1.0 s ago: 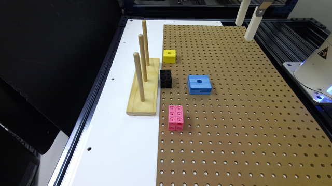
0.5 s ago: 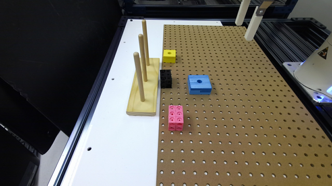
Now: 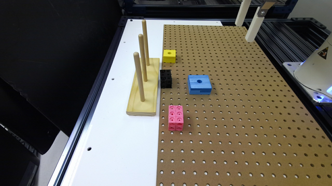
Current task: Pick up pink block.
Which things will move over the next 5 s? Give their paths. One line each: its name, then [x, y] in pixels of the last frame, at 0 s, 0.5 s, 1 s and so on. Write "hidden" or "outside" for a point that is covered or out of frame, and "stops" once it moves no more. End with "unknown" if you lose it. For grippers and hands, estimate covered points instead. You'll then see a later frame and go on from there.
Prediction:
gripper: [243, 28] [242, 32] [227, 39] [212, 49] [206, 50] [195, 66] [194, 77] [189, 85] [184, 96] [182, 105] [179, 105]

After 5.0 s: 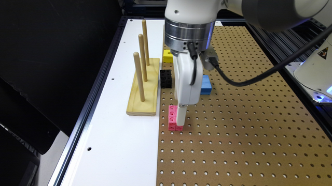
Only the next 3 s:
pink block: [176, 118] [176, 118] [176, 118] [176, 119] [175, 117] [176, 103] [178, 92]
gripper: [179, 105] [173, 114] [174, 115] [175, 118] [175, 117] [174, 104] [177, 93]

